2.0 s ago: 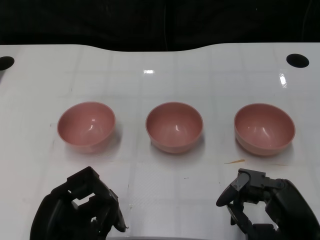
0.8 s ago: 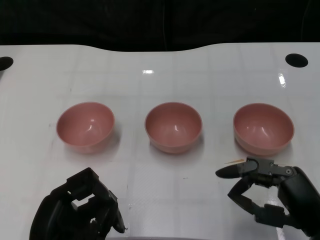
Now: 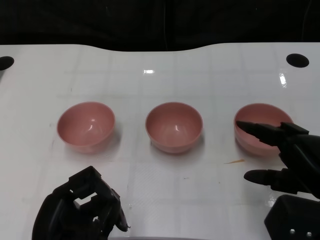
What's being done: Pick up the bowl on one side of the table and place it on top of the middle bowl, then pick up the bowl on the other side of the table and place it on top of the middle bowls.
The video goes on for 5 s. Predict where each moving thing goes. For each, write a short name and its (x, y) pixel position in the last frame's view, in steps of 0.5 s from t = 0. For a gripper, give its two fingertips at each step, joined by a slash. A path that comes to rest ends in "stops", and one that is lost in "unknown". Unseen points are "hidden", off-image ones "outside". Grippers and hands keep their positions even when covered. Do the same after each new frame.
pink bowl: (265, 129) (265, 129) (265, 129) (265, 128) (266, 124) (244, 86) (201, 90) (189, 104) (180, 120) (176, 121) (177, 121)
left gripper: (118, 221)/(126, 231) (118, 221)/(126, 231) (118, 221)/(127, 231) (119, 221)/(127, 231) (119, 220)/(127, 230) (119, 220)/(128, 230) (121, 220)/(129, 230) (123, 220)/(132, 230) (125, 221)/(134, 231) (126, 221)/(134, 231) (125, 216)/(133, 227)
right gripper: (244, 176)/(236, 122) (246, 164)/(237, 111) (253, 163)/(243, 117) (254, 161)/(247, 126) (254, 152)/(254, 135) (231, 121)/(231, 106) (198, 127)/(195, 110) (188, 138)/(184, 122) (180, 150)/(172, 132) (172, 150)/(155, 122) (175, 145)/(155, 109)

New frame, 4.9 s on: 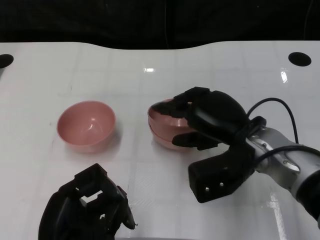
pink bowl: (86, 127) (86, 127) (86, 127) (86, 127) (86, 127) (86, 127) (86, 127) (83, 117) (82, 93) (110, 61) (166, 57)
left gripper: (126, 219)/(134, 229) (121, 206)/(130, 219) (117, 192)/(122, 166) (110, 179)/(112, 126) (101, 162)/(105, 100) (99, 156)/(101, 109) (99, 154)/(98, 125) (101, 144)/(101, 124) (101, 124)/(102, 108) (115, 94)/(115, 81) (144, 84)/(144, 75)
right gripper: (172, 142)/(151, 106) (189, 160)/(170, 118) (204, 183)/(190, 165) (224, 200)/(212, 197) (237, 208)/(226, 209) (239, 207)/(228, 209) (238, 205)/(227, 206) stops

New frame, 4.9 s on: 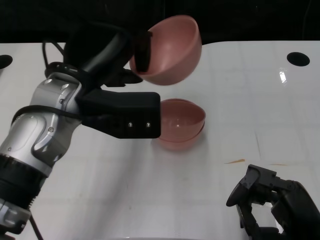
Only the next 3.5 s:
pink bowl: (166, 50) (167, 81) (167, 112) (171, 111) (175, 110) (178, 110) stops
left gripper: (143, 79)/(142, 71) (148, 102)/(152, 91) (154, 125)/(162, 112) (154, 131)/(166, 101) (155, 137)/(169, 90) (152, 148)/(167, 85) (137, 170)/(146, 117) (119, 188)/(128, 167)

